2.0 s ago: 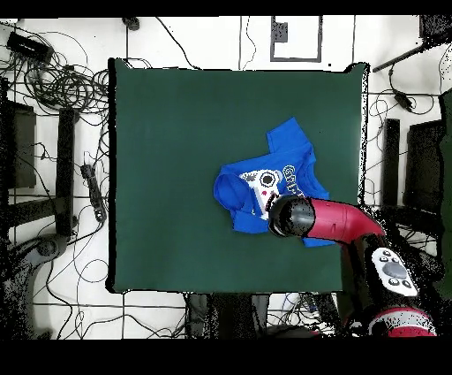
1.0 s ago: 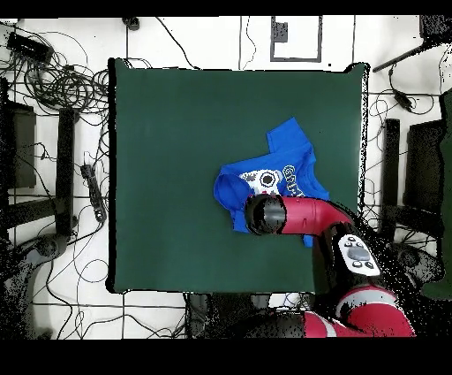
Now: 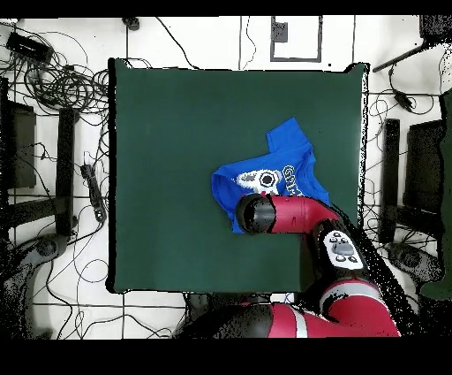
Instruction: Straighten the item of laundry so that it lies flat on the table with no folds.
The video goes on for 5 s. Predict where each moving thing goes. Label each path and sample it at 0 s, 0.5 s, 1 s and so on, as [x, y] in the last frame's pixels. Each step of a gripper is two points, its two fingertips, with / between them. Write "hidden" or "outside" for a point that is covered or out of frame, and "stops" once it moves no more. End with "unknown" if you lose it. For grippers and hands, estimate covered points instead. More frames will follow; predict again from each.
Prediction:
gripper: [257, 201]/[270, 205] [256, 200]/[269, 205] [251, 200]/[263, 205] [250, 194]/[263, 199] [246, 192]/[259, 198] [241, 192]/[253, 197] [234, 191]/[246, 196] [227, 192]/[239, 197] [227, 192]/[239, 197] [241, 189]/[253, 196] [276, 191]/[288, 199]

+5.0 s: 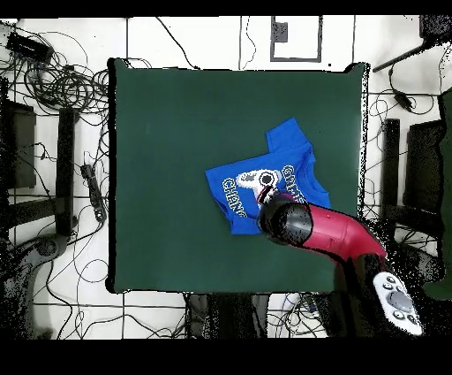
gripper: [272, 190]/[283, 198] [288, 195]/[300, 203] [288, 210]/[300, 217] [279, 218]/[292, 224] [272, 220]/[284, 226] [257, 220]/[269, 225] [248, 222]/[260, 225] [249, 221]/[261, 225] [252, 219]/[265, 223] [255, 217]/[268, 221] [275, 215]/[288, 221]

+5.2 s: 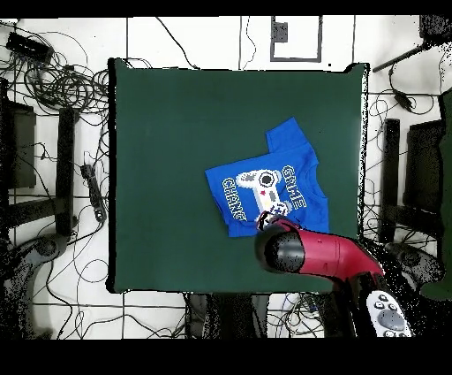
gripper: [278, 214]/[291, 221] [274, 213]/[287, 220] [267, 212]/[280, 218] [256, 214]/[269, 220] [250, 215]/[263, 220] [248, 210]/[261, 215] [247, 205]/[260, 211] [241, 211]/[253, 216] [237, 214]/[249, 218] [238, 211]/[251, 216] [242, 210]/[254, 215]

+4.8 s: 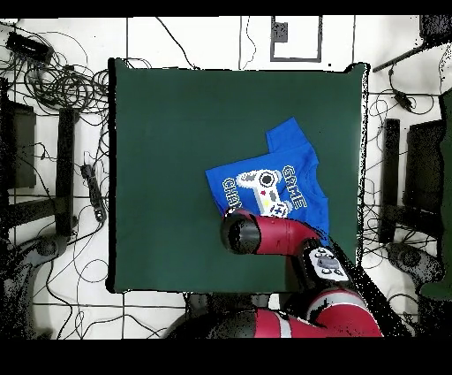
gripper: [241, 210]/[253, 215] [243, 212]/[255, 217] [246, 217]/[258, 223] [246, 217]/[258, 223] [245, 218]/[257, 223] [242, 220]/[254, 225] [242, 220]/[255, 225] [247, 224]/[260, 230] [251, 229]/[264, 234] [251, 229]/[263, 234] [255, 225]/[268, 230]

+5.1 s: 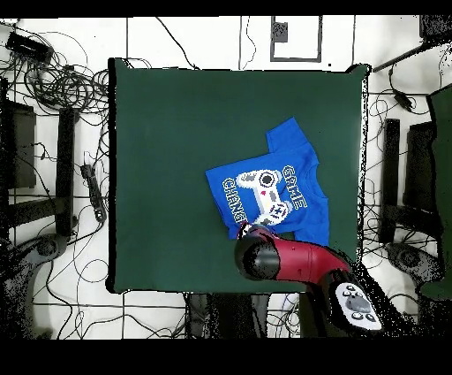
gripper: [256, 224]/[269, 230] [259, 223]/[272, 229] [258, 215]/[271, 221] [253, 211]/[266, 217] [244, 216]/[256, 221] [240, 218]/[252, 222] [240, 218]/[252, 222] [243, 222]/[255, 227] [246, 226]/[258, 231] stops

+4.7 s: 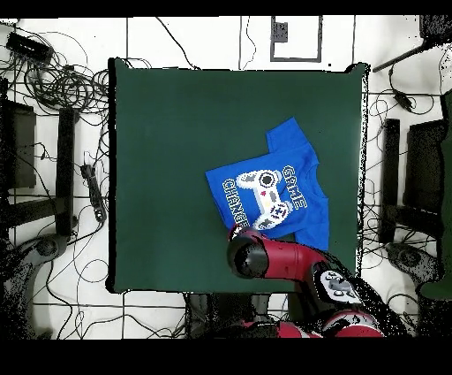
gripper: [246, 227]/[258, 232] [246, 231]/[258, 236] [248, 243]/[260, 247] [248, 244]/[260, 248] [248, 244]/[260, 248] [248, 244]/[260, 248] [249, 250]/[262, 253] [250, 278]/[262, 283] [254, 290]/[266, 295] [268, 290]/[280, 296] [278, 277]/[290, 284]

